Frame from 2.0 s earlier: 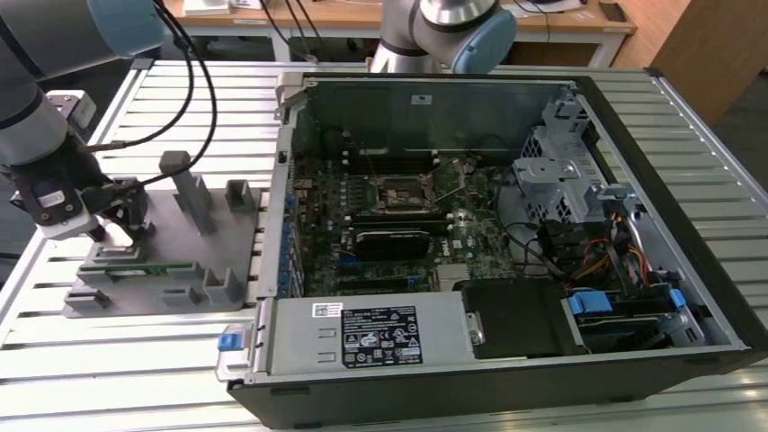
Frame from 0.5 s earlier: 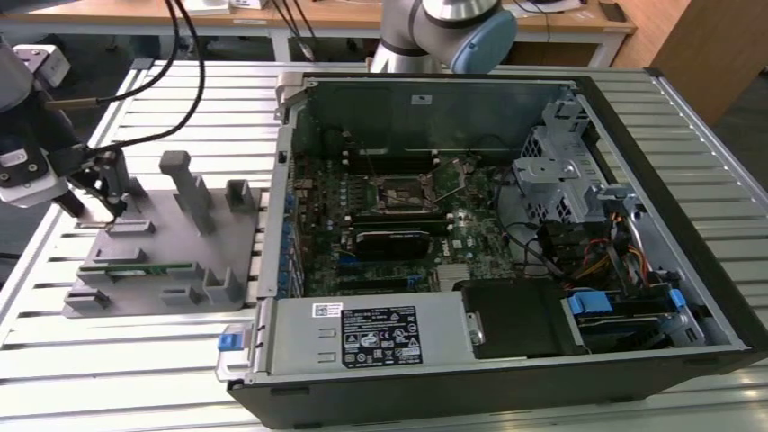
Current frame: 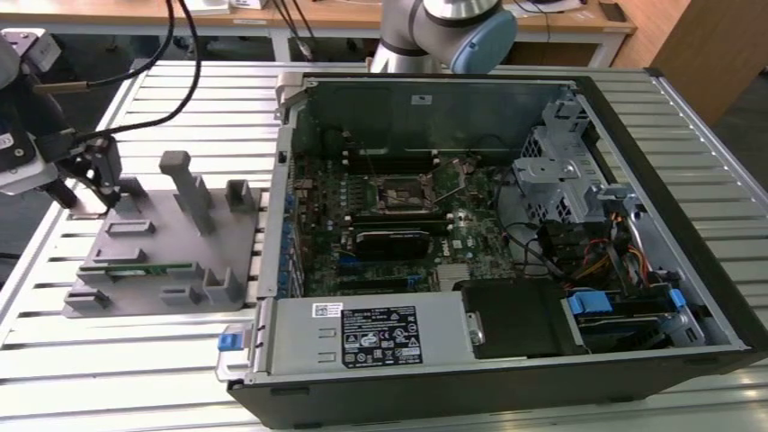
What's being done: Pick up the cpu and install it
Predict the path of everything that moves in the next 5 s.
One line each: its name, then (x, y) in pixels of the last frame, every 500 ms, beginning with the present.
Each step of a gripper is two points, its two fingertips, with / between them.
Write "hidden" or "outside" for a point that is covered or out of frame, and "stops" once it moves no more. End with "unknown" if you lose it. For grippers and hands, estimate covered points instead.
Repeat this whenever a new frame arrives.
silver square CPU chip: (89, 203) (77, 189) (66, 178) (51, 160) (38, 144) (25, 128) (28, 126) (44, 124) (66, 125) (80, 129) (87, 130)
gripper: (114, 205)/(77, 206) (105, 193)/(67, 194) (95, 180)/(56, 181) (85, 166)/(44, 166) (74, 151)/(31, 151) (63, 136)/(19, 136) (66, 131)/(22, 131) (79, 130)/(34, 130) (98, 131)/(54, 130) (119, 136)/(76, 135) (121, 138)/(78, 137)

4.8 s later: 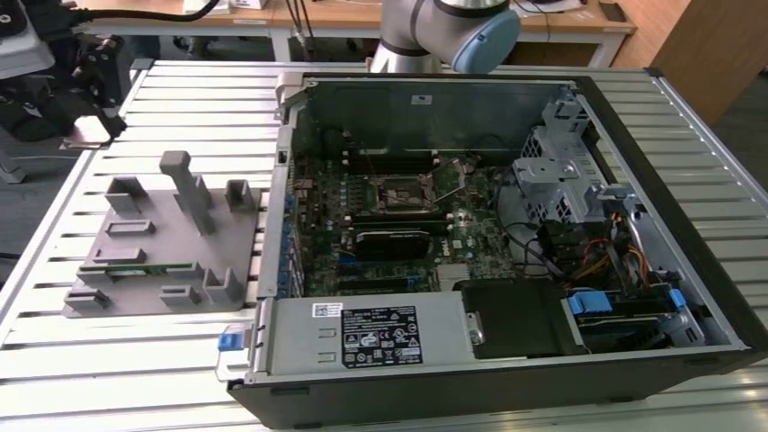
silver square CPU chip: (88, 132) (85, 127) (90, 123) (104, 121) (118, 119) (128, 116) (136, 113) (144, 109) (160, 107) (181, 106) (202, 105)
gripper: (120, 138)/(77, 137) (120, 135)/(77, 135) (118, 128)/(75, 127) (126, 126)/(83, 125) (147, 126)/(104, 125) (158, 124)/(115, 124) (156, 116)/(113, 115) (167, 114)/(124, 113) (189, 114)/(147, 113) (209, 113)/(167, 112) (228, 113)/(187, 112)

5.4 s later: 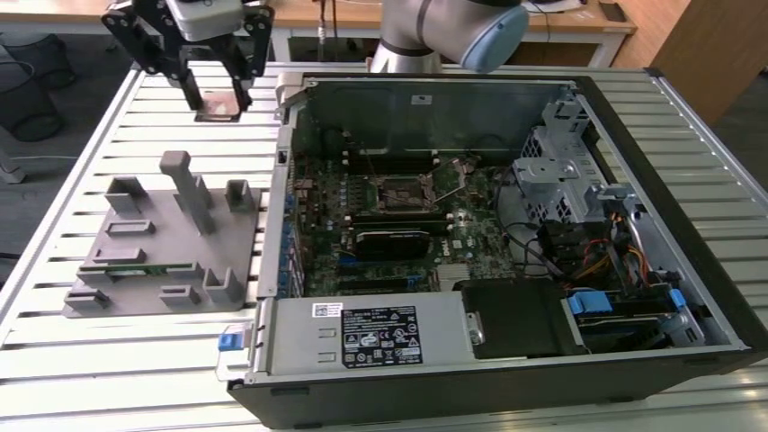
silver square CPU chip: (218, 104) (238, 104) (258, 103) (279, 102) (298, 101) (316, 100) (331, 97) (346, 94) (362, 92) (375, 93) (389, 93)
gripper: (244, 112)/(203, 111) (263, 112)/(222, 111) (282, 111)/(242, 110) (302, 110)/(262, 109) (321, 110)/(282, 109) (337, 108)/(298, 107) (349, 104)/(311, 103) (363, 101)/(325, 100) (381, 100)/(344, 99) (400, 100)/(363, 99) (417, 100)/(381, 99)

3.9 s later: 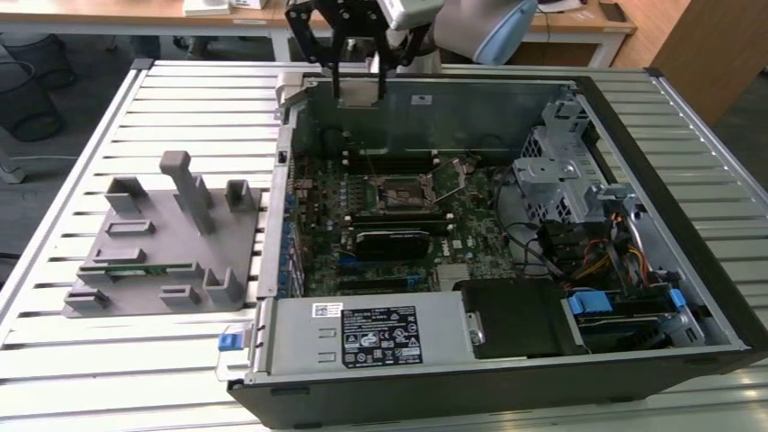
silver square CPU chip: (359, 92) (373, 93) (387, 93) (400, 93) (412, 94) stops
gripper: (377, 100)/(340, 99) (396, 100)/(360, 99) (414, 100)/(378, 99) (424, 100)/(388, 99) (428, 101)/(392, 99) (429, 102)/(393, 99) (429, 104)/(393, 99) (429, 105)/(394, 99) stops

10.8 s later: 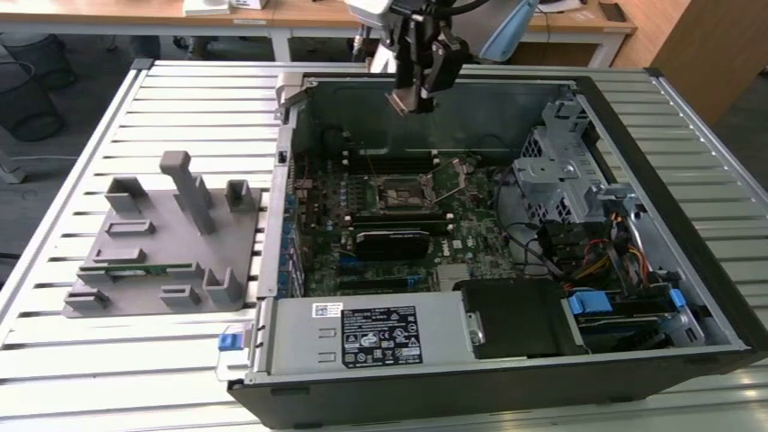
silver square CPU chip: (412, 98) (412, 99) (412, 101) (412, 102) (413, 104) (414, 106) (414, 107) (415, 111) (415, 117) (414, 123) (413, 128)
gripper: (421, 116)/(405, 96) (420, 117)/(407, 96) (419, 118)/(408, 96) (418, 118)/(409, 97) (418, 121)/(411, 99) (417, 124)/(412, 102) (417, 125)/(412, 103) (417, 129)/(412, 107) (416, 134)/(411, 113) (415, 140)/(411, 118) (415, 145)/(410, 124)

